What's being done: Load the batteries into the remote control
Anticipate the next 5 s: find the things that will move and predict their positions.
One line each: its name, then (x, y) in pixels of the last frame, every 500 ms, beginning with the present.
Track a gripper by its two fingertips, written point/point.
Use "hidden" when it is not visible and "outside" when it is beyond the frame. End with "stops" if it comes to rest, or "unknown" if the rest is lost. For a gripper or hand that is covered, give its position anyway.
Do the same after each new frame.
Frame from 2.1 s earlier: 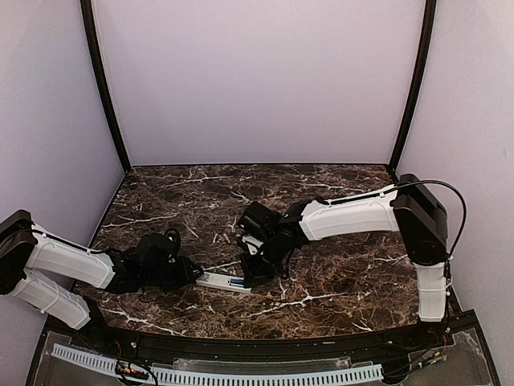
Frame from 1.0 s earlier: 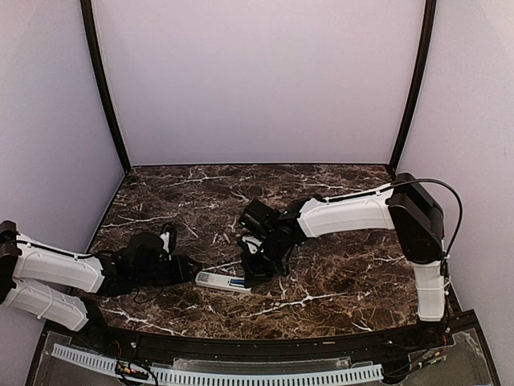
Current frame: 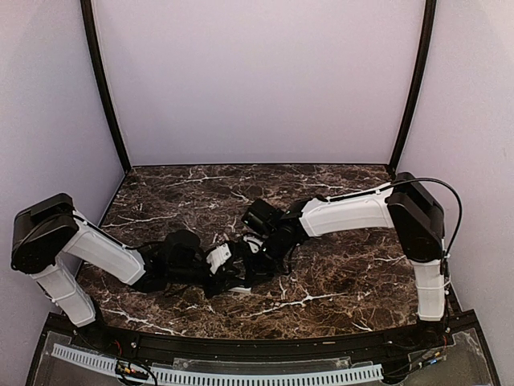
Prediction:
blue battery: hidden hidden hidden hidden hidden hidden hidden (190, 239) hidden (182, 225) (183, 221)
robot's left gripper: (240, 273)/(244, 283) (241, 278)/(242, 283) (242, 280)/(243, 282) (240, 279)/(242, 283) (240, 277)/(241, 282) (237, 267)/(239, 277) (227, 264)/(230, 279) (172, 192)/(194, 206) (177, 217)/(193, 231) (177, 220)/(185, 227) (179, 224)/(180, 225)
robot's right gripper: (245, 286)/(246, 286) (245, 285)/(246, 285) (246, 285)/(247, 285) (245, 285)/(246, 285) (244, 285)/(246, 285) (243, 282)/(244, 282) (237, 280)/(238, 280) (228, 257)/(232, 257) (236, 246)/(242, 245) (239, 248)/(245, 247) (240, 246)/(246, 245)

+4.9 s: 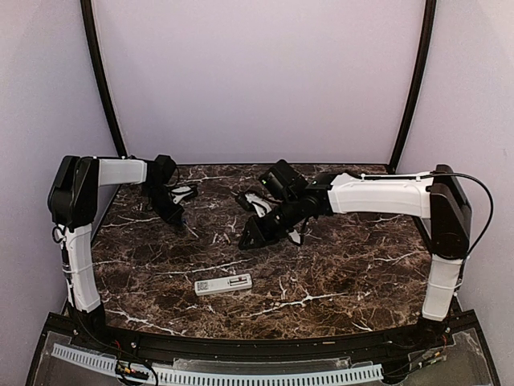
white remote control: (223, 285) (223, 285) (223, 285) (223, 285) (223, 285) (226, 285) (229, 286) (232, 288) (247, 288) (265, 283) (272, 285)
blue battery: (183, 221) (194, 219) (225, 214) (239, 211) (238, 218) (265, 236) (275, 244) (280, 251) (283, 253) hidden (293, 248)
robot's left gripper: (179, 224)/(180, 225) (193, 211)/(194, 213) (236, 214)/(237, 216) (237, 215)/(238, 217) (232, 212)/(240, 228) (218, 278)/(223, 301) (218, 284)/(221, 301) (224, 289)/(228, 298) (227, 291)/(233, 301) (261, 282)/(267, 292) (262, 286)/(270, 300)
robot's right gripper: (240, 247)/(246, 245) (253, 220)/(261, 220) (241, 201)/(250, 205) (240, 209)/(244, 211) (242, 214)/(243, 215) (277, 234)/(278, 234) (281, 238)/(282, 239) (285, 242)/(286, 242) (289, 251)/(290, 252) (295, 242)/(296, 242) (298, 243)/(300, 243)

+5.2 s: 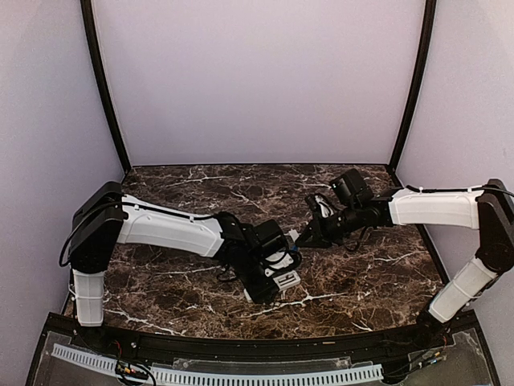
blue battery: (293, 248) (287, 267) (284, 277) (283, 277) (282, 277) (282, 276) stops
robot's left gripper: (262, 285)/(272, 301) (259, 289)/(268, 302) (263, 290)/(271, 303) (263, 291)/(271, 302) (265, 288)/(276, 303) (271, 273)/(281, 283) (275, 275)/(281, 280) stops
robot's right gripper: (297, 243)/(299, 244) (289, 262)/(291, 263) (288, 268)/(289, 269) (284, 268)/(285, 269) (282, 269)/(283, 269) (282, 269)/(283, 270) (282, 269)/(283, 270) (284, 270)/(285, 270) (286, 271)/(289, 272) (290, 267)/(295, 269) (289, 265)/(290, 265)

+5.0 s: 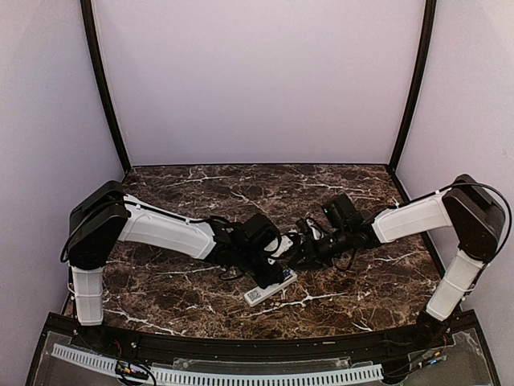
robot's right gripper: (289, 265)/(290, 265) (288, 266)/(288, 266) (289, 268)/(290, 269) (285, 267)/(286, 267) (284, 267)/(285, 268) (289, 268)/(291, 268) (291, 270)/(293, 271) (290, 272)/(290, 272) (284, 275)/(284, 275) (290, 263)/(292, 263) (301, 254)/(304, 255)

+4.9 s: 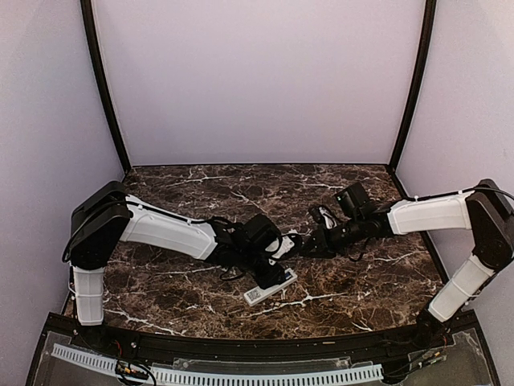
robot's left gripper: (278, 275)/(283, 282) (275, 272)/(282, 280) (252, 262)/(261, 274) (256, 308)/(259, 321) (250, 311)/(252, 323) (240, 302)/(244, 315) (239, 298)/(243, 312) (238, 295)/(242, 308) (237, 294)/(241, 307) (225, 263)/(233, 278) (183, 216)/(204, 222)
robot's right gripper: (300, 253)/(303, 254) (301, 251)/(305, 252) (289, 220)/(297, 217) (271, 261)/(275, 258) (284, 274)/(287, 273) (287, 273)/(295, 268) (284, 283)/(291, 273) (287, 289)/(291, 282) (286, 288)/(288, 284) (279, 279)/(284, 270) (285, 215)/(295, 208)

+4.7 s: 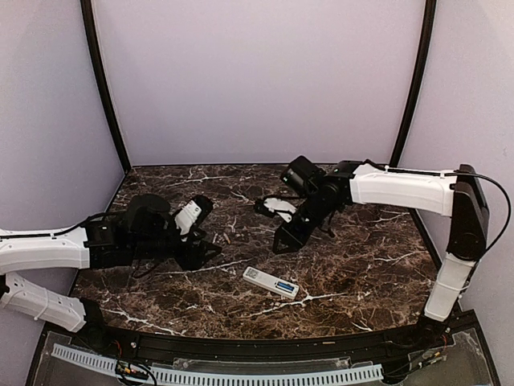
copper-coloured battery: (226, 238) (226, 238) (226, 238) hidden hidden hidden hidden (186, 253) (188, 247) (190, 242) hidden
robot's left gripper: (206, 235)/(221, 250) (179, 218)/(202, 221) (173, 218)/(196, 218) (174, 219)/(197, 219) (174, 221)/(196, 222) (180, 220)/(200, 222) (138, 244)/(159, 230) (133, 244)/(153, 231) (158, 221)/(182, 215) (181, 227)/(200, 225) (187, 234)/(205, 240)
robot's right gripper: (275, 252)/(282, 243) (266, 214)/(277, 208) (219, 241)/(230, 234) (225, 240)/(230, 237) (225, 242)/(226, 242) (236, 231)/(240, 227) (174, 308)/(182, 289) (180, 300)/(184, 287) (201, 211)/(209, 201) (219, 242)/(227, 232) (220, 236)/(228, 225)

